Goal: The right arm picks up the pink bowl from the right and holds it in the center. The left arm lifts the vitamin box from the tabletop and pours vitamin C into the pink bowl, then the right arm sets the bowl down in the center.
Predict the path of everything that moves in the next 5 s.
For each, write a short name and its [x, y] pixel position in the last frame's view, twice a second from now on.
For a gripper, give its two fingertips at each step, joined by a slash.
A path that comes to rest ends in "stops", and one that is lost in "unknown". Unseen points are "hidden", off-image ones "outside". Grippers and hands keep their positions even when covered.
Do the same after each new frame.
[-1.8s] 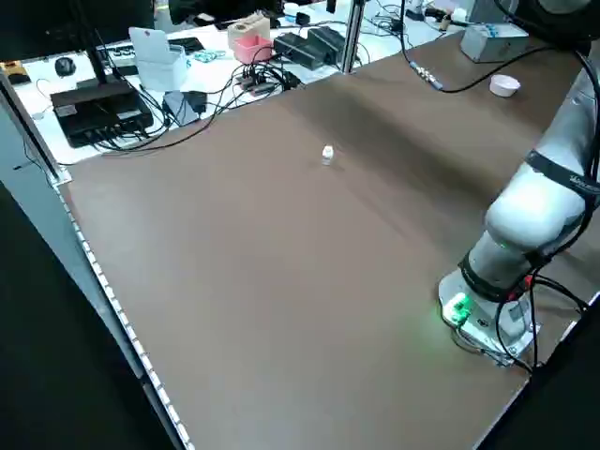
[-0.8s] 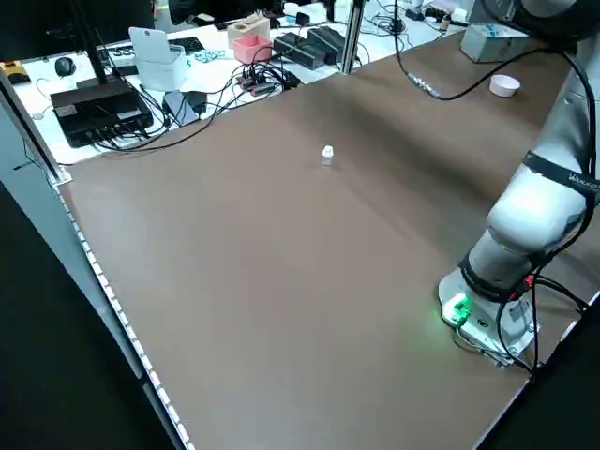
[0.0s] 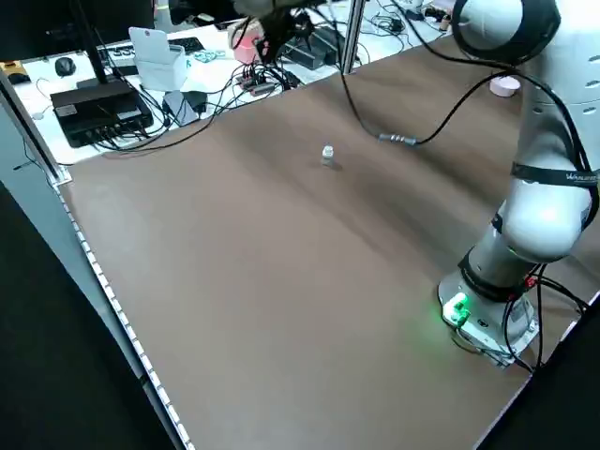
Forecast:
small white vitamin bottle: [327, 156] [327, 156] [327, 156] [327, 156] [327, 156] [327, 156] [327, 156] [327, 156] [327, 155] [327, 155] [340, 132]
pale pink bowl: [504, 85] hidden hidden [504, 85] [504, 85] [504, 83] [502, 78] [501, 72] [494, 66] [485, 59] hidden
left gripper: [266, 62]/[308, 44] [276, 87]/[310, 82] [285, 112]/[312, 119] [298, 135]/[319, 146] [307, 146]/[326, 158] [312, 148]/[330, 161] [315, 149]/[332, 163] [319, 150]/[335, 164] [322, 152]/[335, 163] [323, 154]/[335, 160] [336, 132]/[347, 136]
right gripper: outside outside [511, 62]/[520, 65] [510, 73]/[519, 75] [511, 83]/[517, 85] [512, 82]/[517, 84] [511, 75]/[515, 76] [510, 67]/[513, 69] [504, 60]/[508, 62] [497, 54]/[501, 56] [489, 54]/[493, 56]

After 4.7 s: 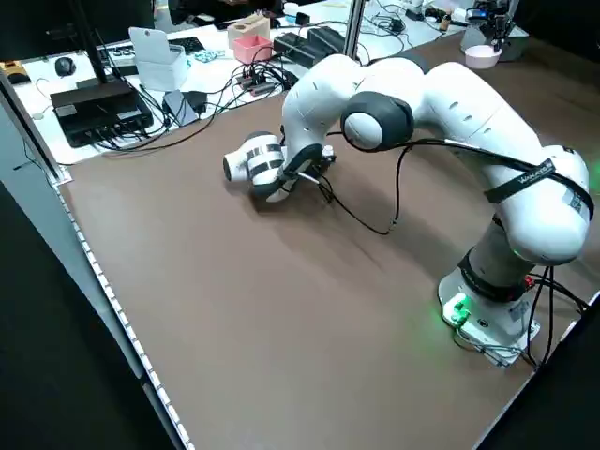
small white vitamin bottle: [327, 155] [346, 121] [364, 86] [386, 58] [406, 44] hidden hidden hidden hidden hidden hidden
pale pink bowl: [482, 57] hidden hidden hidden hidden hidden hidden [434, 84] stops
left gripper: [323, 155]/[335, 158] [342, 121]/[353, 125] [360, 87]/[371, 92] [382, 58]/[392, 64] [406, 44]/[415, 48] [419, 42]/[428, 46] [432, 40]/[440, 44] [440, 38]/[448, 43] stops
right gripper: [495, 52]/[499, 53] [487, 55]/[490, 57] [478, 59]/[482, 61] [468, 65]/[472, 67] [458, 72]/[462, 74] [455, 75]/[459, 77] [452, 77]/[456, 79] stops

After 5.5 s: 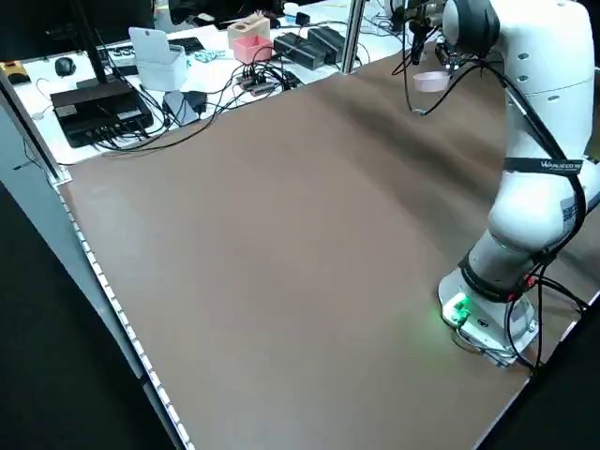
small white vitamin bottle: [442, 43] [445, 44] [448, 45] [451, 46] [455, 44] [455, 50] [454, 55] [453, 57] [452, 59] [451, 62] [450, 64]
left gripper: [442, 41]/[448, 48] [445, 42]/[450, 49] [448, 42]/[451, 50] [451, 42]/[453, 51] [456, 41]/[455, 51] [457, 45]/[454, 55] [457, 49]/[452, 59] [456, 51]/[450, 60] [455, 54]/[449, 61] [455, 56]/[447, 63] [454, 59]/[446, 64]

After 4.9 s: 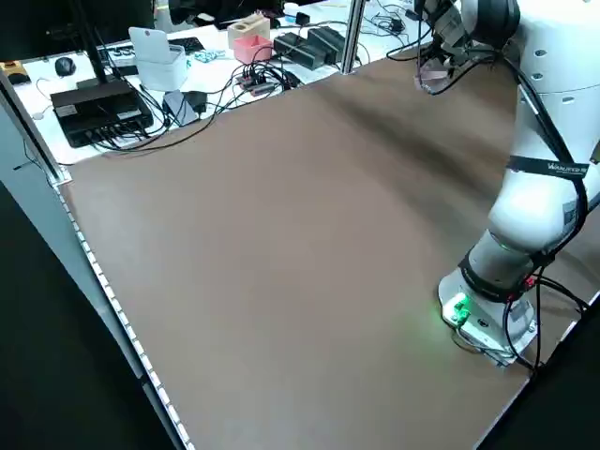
left gripper: [455, 58]/[446, 64] [454, 61]/[445, 64] [453, 63]/[444, 64] [452, 65]/[443, 65] [450, 66]/[442, 65] [451, 52]/[451, 58] [438, 45]/[443, 52] [413, 43]/[421, 48] [385, 50]/[395, 55] [352, 72]/[362, 78] [337, 108]/[348, 113]
right gripper: [447, 76]/[451, 78] [447, 76]/[451, 78] [447, 76]/[451, 78] [447, 76]/[451, 78] [447, 76]/[451, 78] [447, 76]/[451, 78] [448, 76]/[451, 78] [449, 77]/[452, 79] [447, 82]/[451, 84] [442, 94]/[445, 96] [437, 102]/[441, 104]

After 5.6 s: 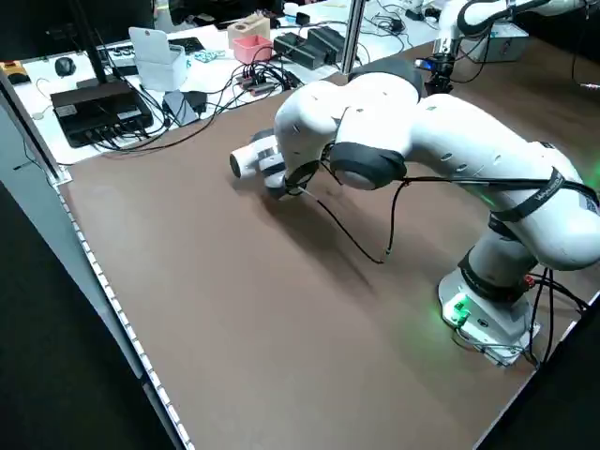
left gripper: [325, 155]/[337, 159] [324, 153]/[335, 159] [323, 152]/[334, 158] [323, 136]/[336, 144] [323, 118]/[339, 128] [324, 99]/[342, 111] [333, 71]/[353, 86] [340, 61]/[364, 75] [347, 51]/[375, 63] [351, 42]/[383, 52] [344, 35]/[382, 42]
right gripper: [432, 111]/[437, 112] [432, 102]/[441, 105] [432, 94]/[445, 98] [439, 81]/[453, 86] [447, 67]/[462, 72] [456, 53]/[471, 57] [471, 26]/[486, 31] outside outside outside outside

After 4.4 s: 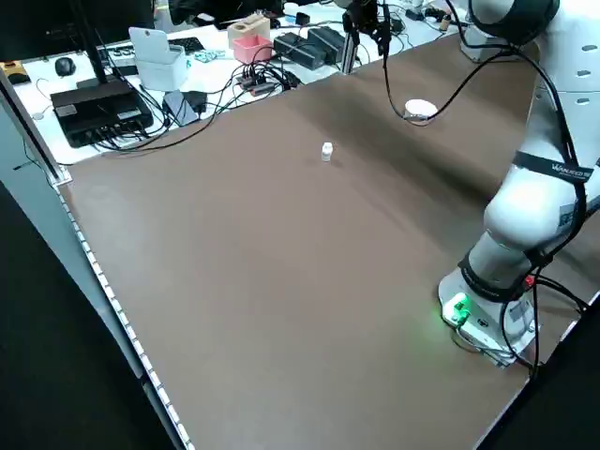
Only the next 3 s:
left gripper: [352, 43]/[383, 53] [345, 36]/[382, 44] [340, 35]/[377, 40] [336, 36]/[371, 38] [336, 25]/[369, 24] [336, 10]/[369, 8] [329, 7]/[362, 3]

